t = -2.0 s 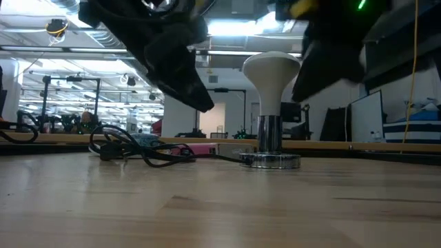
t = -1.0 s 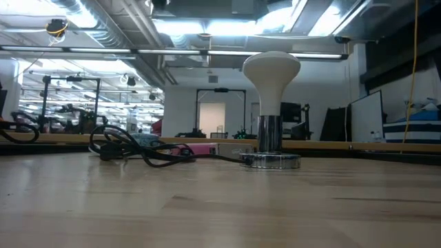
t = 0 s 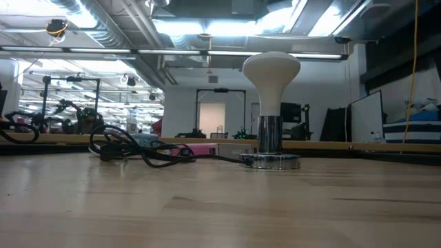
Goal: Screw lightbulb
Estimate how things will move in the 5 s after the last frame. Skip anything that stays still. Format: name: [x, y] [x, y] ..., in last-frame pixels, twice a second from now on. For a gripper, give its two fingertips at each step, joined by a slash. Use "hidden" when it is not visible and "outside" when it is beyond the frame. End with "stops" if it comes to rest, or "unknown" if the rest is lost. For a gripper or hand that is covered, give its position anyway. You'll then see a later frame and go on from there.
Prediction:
robot's left gripper: outside outside [187, 60]/[187, 48] [193, 94]/[200, 80] [194, 93]/[201, 80] [216, 92]/[224, 78] [253, 103]/[266, 92] [267, 101]/[281, 90] [270, 104]/[277, 99] [268, 109]/[278, 103] [275, 100]/[285, 93]
robot's right gripper: outside outside [352, 52]/[349, 51] [323, 76]/[324, 78] [310, 96]/[311, 100] [304, 100]/[307, 104] [307, 111]/[308, 113] [301, 135]/[303, 134] [297, 131]/[301, 129] [285, 118]/[288, 119] [280, 115]/[284, 117]

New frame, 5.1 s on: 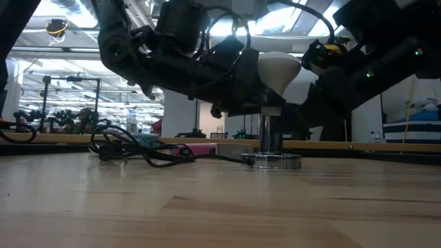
white light bulb: [272, 81] [273, 81] [276, 76] [277, 76] [277, 75] [272, 79] [272, 81] [275, 75] [278, 67] [280, 56] [280, 55]
chrome lamp base: [271, 145] [272, 145] [275, 145] [275, 145] [274, 145] [268, 143] [267, 142] [273, 144] [277, 145] [280, 146] [280, 146]
robot's left gripper: [274, 103]/[284, 97] [274, 107]/[281, 103] [278, 106]/[285, 102] [278, 104]/[286, 100] [276, 105]/[283, 102] [273, 106]/[281, 103] [270, 108]/[279, 105] [276, 106]/[284, 102] [281, 103]/[288, 98] [283, 98]/[291, 92] [279, 102]/[287, 98]
robot's right gripper: [280, 115]/[284, 117] [285, 123]/[289, 121] [293, 130]/[297, 126] [293, 141]/[299, 140] [291, 147]/[295, 150] [288, 139]/[292, 145] [294, 119]/[294, 133] [293, 127]/[293, 131] [298, 124]/[302, 123] [278, 144]/[282, 148] [282, 145]/[285, 155]

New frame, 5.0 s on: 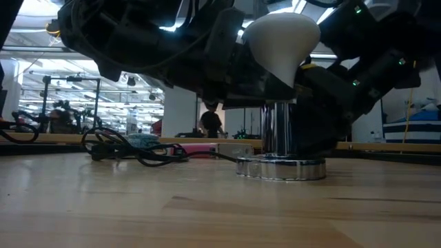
white light bulb: [280, 55] [279, 52] [278, 52] [278, 51] [278, 51] [277, 51] [275, 52] [272, 53] [270, 53] [267, 50] [264, 46]
chrome lamp base: [280, 146] [281, 146] [277, 145] [276, 145] [277, 145] [277, 146] [276, 146] [271, 146] [267, 146] [264, 146] [262, 146]
black power cord: [143, 149] [145, 149] [146, 149] [146, 149] [146, 149] [146, 149] [146, 149] [148, 149] stops
robot's left gripper: [279, 102]/[287, 98] [277, 106]/[285, 101] [275, 106]/[284, 101] [275, 105]/[284, 99] [276, 105]/[285, 99] [275, 105]/[284, 99] [273, 105]/[282, 100] [267, 104]/[277, 100] [265, 100]/[275, 97] [268, 99]/[277, 96] [268, 97]/[278, 93]
robot's right gripper: [282, 145]/[285, 155] [293, 147]/[293, 161] [285, 151]/[287, 159] [269, 147]/[276, 151] [259, 131]/[261, 138] [275, 144]/[273, 151] [295, 151]/[290, 160] [283, 141]/[287, 157] [267, 136]/[274, 142] [256, 128]/[263, 137] [244, 138]/[250, 148]

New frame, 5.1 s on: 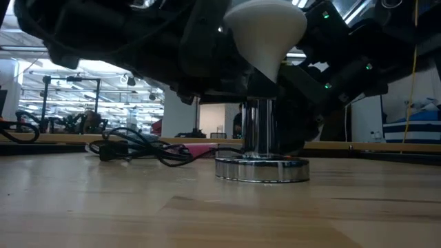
white light bulb: [263, 45] [262, 45] [261, 46] [258, 52] [255, 57] [252, 64] [250, 66] [250, 62] [252, 56] [251, 54] [251, 52]
chrome lamp base: [261, 146] [261, 146] [259, 146] [255, 145] [252, 145] [248, 144] stops
black power cord: [152, 149] [148, 149] [147, 148] [151, 147] [154, 146] [192, 145] [219, 146] [225, 146] stops
robot's left gripper: [266, 97]/[276, 93] [264, 97]/[274, 93] [261, 96]/[272, 93] [255, 97]/[266, 95] [250, 98]/[261, 96] [249, 100]/[260, 98] [247, 101]/[259, 99] [248, 97]/[259, 95] stops
robot's right gripper: [237, 142]/[243, 151] [243, 150]/[247, 156] [246, 154]/[246, 155] [263, 160]/[263, 160] [285, 149]/[286, 149] [277, 127]/[277, 128] [261, 109]/[264, 118] [274, 102]/[275, 108] [269, 122]/[275, 125] [256, 126]/[263, 130] [248, 110]/[248, 108]

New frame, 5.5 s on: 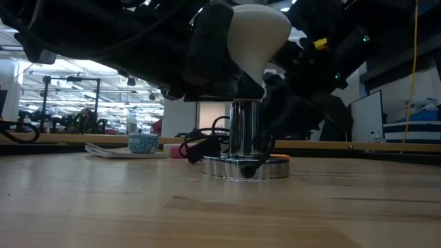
white light bulb: [250, 50] [250, 51] [245, 54] [237, 63] [235, 73] [236, 75] [242, 66] [260, 40] [261, 50] [251, 65] [256, 59]
chrome lamp base: [246, 145] [246, 145] [240, 144] [230, 143] [231, 143] [236, 144] [243, 140] [264, 130] [256, 138] [248, 144] [252, 145]
black power cord: [224, 145] [225, 145] [249, 148] [288, 149] [293, 142] [289, 135] [310, 152] [338, 155] [301, 154] [121, 147] [118, 148]
robot's left gripper: [247, 96]/[258, 94] [247, 96]/[258, 93] [245, 95]/[256, 93] [231, 94]/[243, 94] [234, 100]/[246, 99] [236, 100]/[248, 98] [241, 99]/[253, 96] [263, 82]/[274, 74] [258, 94]/[269, 90] [250, 99]/[261, 97] [254, 95]/[266, 91]
robot's right gripper: [261, 126]/[253, 116] [255, 143]/[247, 131] [266, 151]/[265, 150] [297, 158]/[295, 157] [262, 89]/[261, 90] [264, 85]/[258, 92] [301, 94]/[293, 91] [281, 130]/[280, 121] [277, 149]/[275, 141] [268, 123]/[266, 124] [289, 119]/[291, 110]

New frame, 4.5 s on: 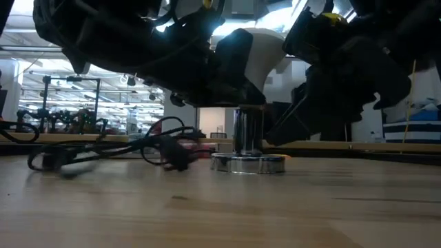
white light bulb: [251, 65] [256, 59] [250, 54] [254, 45] [250, 60] [248, 62] [247, 58] stops
black power cord: [121, 147] [118, 148] [118, 148] [118, 148] [162, 146] [171, 145] [169, 145] [169, 145] [172, 145] stops
robot's left gripper: [250, 99]/[261, 97] [254, 95]/[266, 91] [254, 92]/[266, 87] [254, 92]/[265, 88] [249, 96]/[261, 93] [250, 95]/[261, 91] [250, 93]/[262, 87] [249, 94]/[261, 89] [249, 95]/[261, 90] stops
robot's right gripper: [268, 123]/[266, 124] [289, 119]/[291, 110] [263, 143]/[266, 135] [271, 149]/[271, 143] [258, 124]/[258, 125] [281, 110]/[284, 102] [257, 124]/[261, 118] [255, 149]/[257, 142] [267, 153]/[267, 153] [301, 154]/[301, 153] [267, 134]/[267, 133]

